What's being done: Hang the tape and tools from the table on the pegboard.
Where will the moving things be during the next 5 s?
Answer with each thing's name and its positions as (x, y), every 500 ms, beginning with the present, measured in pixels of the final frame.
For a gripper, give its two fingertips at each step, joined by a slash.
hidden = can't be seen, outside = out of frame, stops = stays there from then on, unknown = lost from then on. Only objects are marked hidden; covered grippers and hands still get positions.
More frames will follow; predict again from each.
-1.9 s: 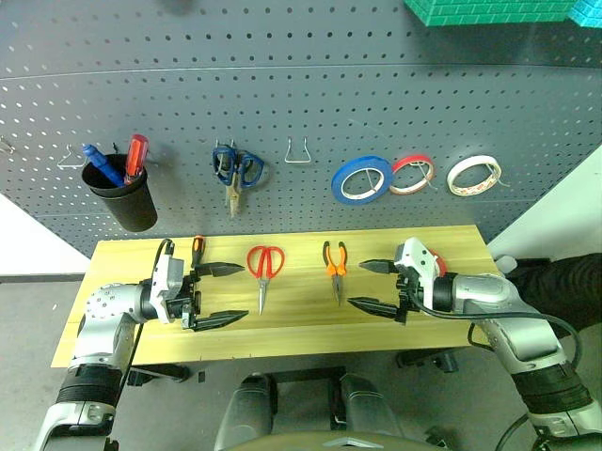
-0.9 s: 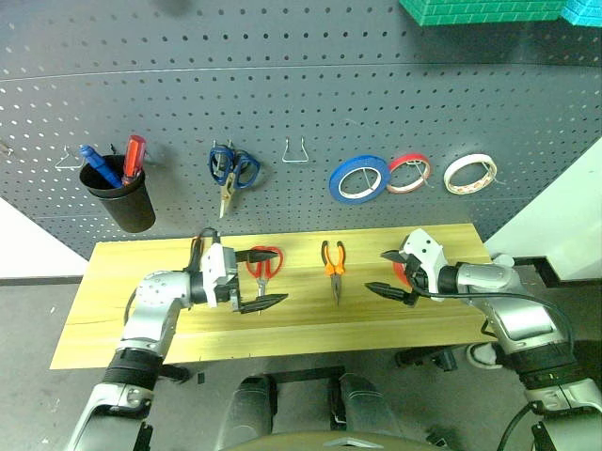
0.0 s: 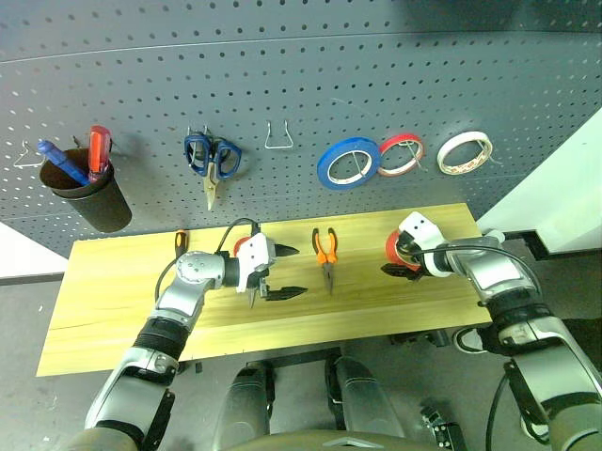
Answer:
wide red tape roll: (406, 250) (407, 249) (407, 248) (412, 262) (401, 229) (406, 188) (391, 181) (388, 172) (386, 175) (392, 169) (403, 155)
orange-handled pliers: (326, 256) (326, 255) (326, 254) (326, 254) (321, 257) (320, 263) (321, 266) (321, 266) (319, 267) (322, 263) (325, 253)
red-handled scissors: (253, 267) (253, 265) (253, 264) (253, 264) (248, 268) (247, 274) (249, 277) (249, 277) (248, 278) (250, 273) (252, 265)
black and orange screwdriver: (180, 263) (179, 262) (178, 260) (178, 260) (175, 267) (176, 277) (179, 280) (179, 280) (178, 281) (178, 274) (177, 263)
left gripper: (300, 252)/(308, 289) (304, 245)/(314, 281) (309, 238)/(321, 273) (302, 243)/(313, 282) (293, 234)/(303, 278) (285, 202)/(302, 248) (280, 182)/(301, 228) (277, 182)/(298, 227) (270, 198)/(293, 239) (248, 239)/(267, 275) (236, 248)/(255, 282)
right gripper: (395, 242)/(381, 268) (395, 244)/(386, 266) (395, 246)/(391, 265) (406, 270)/(399, 279) (393, 246)/(383, 257) (396, 209)/(385, 222) (382, 200)/(373, 212) (379, 192)/(368, 200) (375, 205)/(356, 237) (352, 215)/(331, 248) (334, 219)/(319, 248)

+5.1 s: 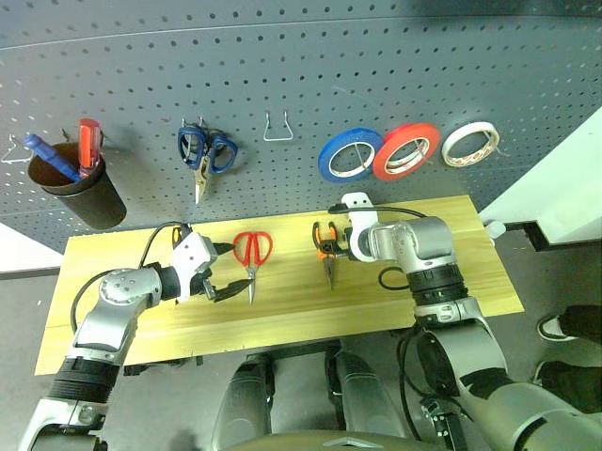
wide red tape roll: (406, 151) (411, 140) (414, 137) (415, 138) (416, 138) (416, 138) (419, 139) (414, 144) (413, 145) (409, 148) (407, 150)
orange-handled pliers: (326, 251) (325, 242) (325, 241) (325, 241) (324, 241) (324, 241) (332, 251) (336, 281) (337, 288) stops
left gripper: (235, 246)/(254, 280) (246, 237)/(266, 270) (245, 236)/(264, 268) (244, 237)/(264, 269) (243, 238)/(263, 269) (243, 238)/(264, 270) stops
right gripper: (331, 219)/(318, 246) (324, 219)/(315, 243) (325, 218)/(315, 239) (322, 223)/(314, 240) (320, 227)/(313, 242) (322, 235)/(315, 244) (332, 245)/(326, 255) (332, 252)/(333, 277) (324, 260)/(325, 289) (322, 266)/(322, 293) (324, 271)/(322, 292)

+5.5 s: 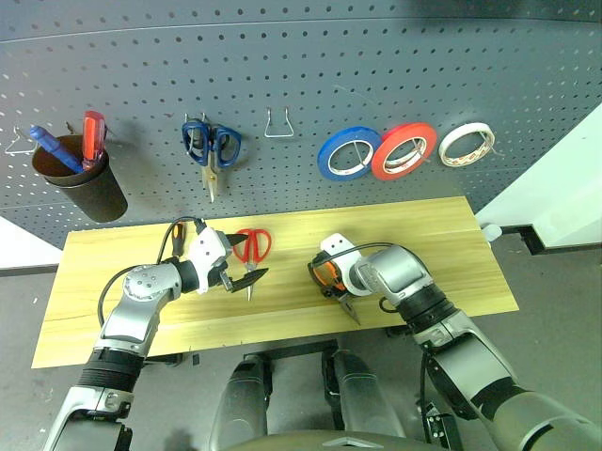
wide red tape roll: (404, 151) (404, 151) (401, 157) (399, 169) (403, 176) (407, 183) stops
orange-handled pliers: (335, 288) (333, 275) (330, 236) (320, 184) (303, 146) (286, 108) (287, 116) (296, 144) (297, 149) (299, 151) (297, 145)
red-handled scissors: (251, 258) (250, 258) (251, 263) (255, 270) (259, 273) (263, 277) stops
black and orange screwdriver: (177, 256) (176, 256) (178, 261) (183, 268) (188, 269) (194, 271) stops
left gripper: (248, 236)/(269, 268) (247, 234)/(267, 267) (232, 225)/(253, 260) (204, 205)/(230, 242) (183, 179)/(215, 214) (162, 153)/(200, 186) (171, 159)/(206, 189) (183, 167)/(216, 197) (185, 195)/(216, 222) (194, 233)/(229, 249) (209, 259)/(250, 272)
right gripper: (326, 276)/(323, 291) (334, 273)/(326, 280) (335, 238)/(322, 247) (326, 189)/(311, 200) (308, 153)/(292, 162) (289, 116)/(274, 123) (292, 122)/(277, 130) (298, 121)/(276, 138) (325, 109)/(288, 130) (337, 216)/(309, 252) (323, 241)/(322, 284)

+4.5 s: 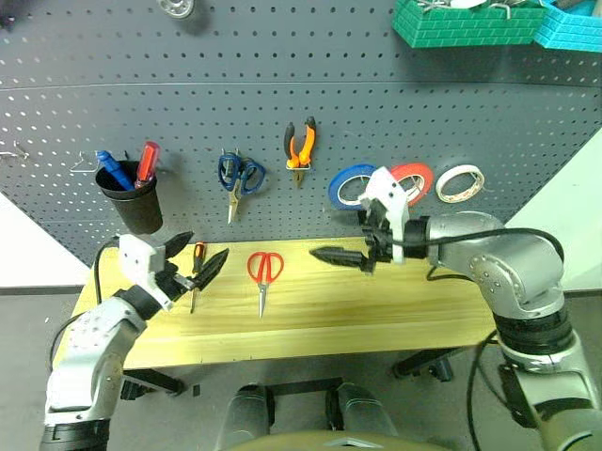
wide red tape roll: (407, 186) (406, 181) (406, 177) (406, 173) (404, 168) (397, 168) (396, 167) (397, 168) (399, 169) (404, 175) (404, 181)
orange-handled pliers: (299, 151) (297, 145) (295, 140) (292, 136) (288, 133) (280, 133) (278, 133) (280, 133) (282, 134) (294, 140) (297, 147)
red-handled scissors: (264, 278) (263, 275) (262, 273) (260, 271) (258, 270) (250, 272) (241, 276) (227, 283) (220, 291) (189, 261) (161, 258)
black and orange screwdriver: (197, 272) (196, 270) (193, 268) (190, 266) (186, 266) (182, 268) (181, 269) (182, 268) (183, 268) (193, 270) (195, 272)
left gripper: (194, 233)/(229, 249) (209, 259)/(250, 272) (220, 265)/(256, 275) (230, 271)/(262, 278) (240, 276)/(265, 281) (243, 286)/(257, 288) (237, 294)/(245, 295) (219, 300)/(226, 302) (209, 307)/(214, 310) (181, 275)/(187, 279) (163, 272)/(169, 276)
right gripper: (337, 216)/(309, 252) (323, 241)/(322, 284) (333, 237)/(332, 278) (343, 233)/(342, 272) (353, 230)/(351, 266) (355, 229)/(352, 265) (354, 225)/(352, 262) (351, 218)/(351, 256) (350, 209)/(352, 248) (350, 197)/(352, 239) (344, 192)/(350, 235)

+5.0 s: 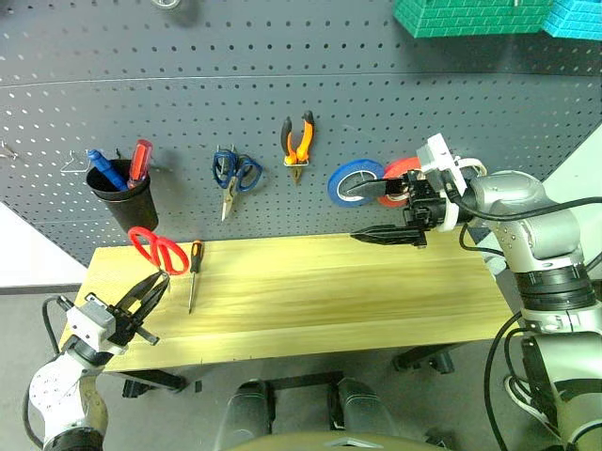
red-handled scissors: (161, 258) (159, 254) (162, 244) (167, 228) (208, 212) (223, 170) (238, 167) (231, 181) (229, 193) stops
left gripper: (163, 272)/(169, 276) (164, 268)/(171, 274) (167, 259)/(174, 265) (172, 245)/(180, 252) (209, 228)/(215, 234) (222, 193)/(229, 198) (235, 191)/(242, 195) (229, 203)/(235, 207) (227, 213)/(233, 216) (215, 212)/(236, 218) (208, 200)/(248, 215)
right gripper: (344, 192)/(350, 235) (342, 194)/(348, 238) (343, 197)/(349, 241) (344, 200)/(348, 244) (341, 206)/(346, 249) (340, 207)/(345, 250) (343, 211)/(346, 255) (345, 212)/(347, 255) (345, 212)/(347, 254) (346, 212)/(346, 254) (342, 195)/(342, 237)

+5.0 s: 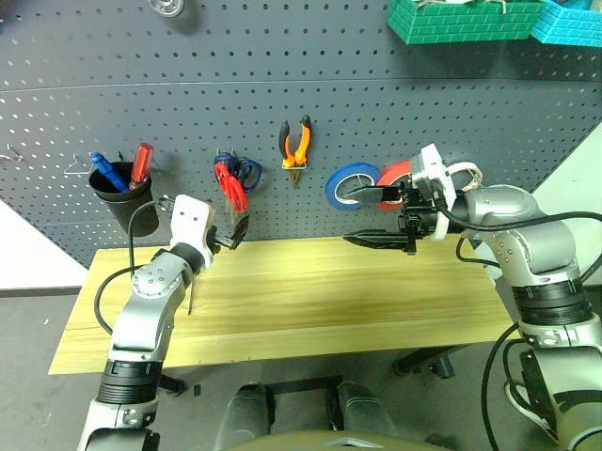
wide red tape roll: (402, 184) (402, 185) (406, 182) (413, 175) (427, 160) (434, 153) (424, 150) (417, 148) (419, 152) (419, 171) (420, 195)
orange-handled pliers: (294, 150) (295, 150) (297, 146) (300, 135) (305, 115) (306, 107) (296, 106) (288, 105) (293, 111) (302, 133) (324, 154)
red-handled scissors: (230, 193) (231, 191) (232, 188) (231, 180) (229, 165) (229, 159) (220, 160) (210, 161) (217, 164) (233, 179) (261, 188)
black and orange screwdriver: (195, 274) (195, 274) (194, 271) (194, 263) (191, 251) (190, 245) (190, 248) (190, 257) (196, 278) (193, 261) (140, 164)
left gripper: (208, 200)/(248, 215) (187, 215)/(230, 230) (155, 240)/(201, 248) (150, 238)/(195, 250) (166, 235)/(201, 243) (177, 228)/(207, 234) (185, 233)/(201, 236) (185, 242)/(194, 244) (194, 261)/(204, 264) (191, 249)/(206, 254) (132, 158)/(154, 167)
right gripper: (342, 195)/(342, 237) (336, 203)/(335, 243) (319, 228)/(315, 265) (289, 244)/(280, 277) (299, 251)/(289, 283) (311, 253)/(300, 284) (318, 249)/(306, 279) (321, 244)/(309, 273) (318, 235)/(310, 267) (311, 219)/(310, 257) (301, 186)/(305, 227)

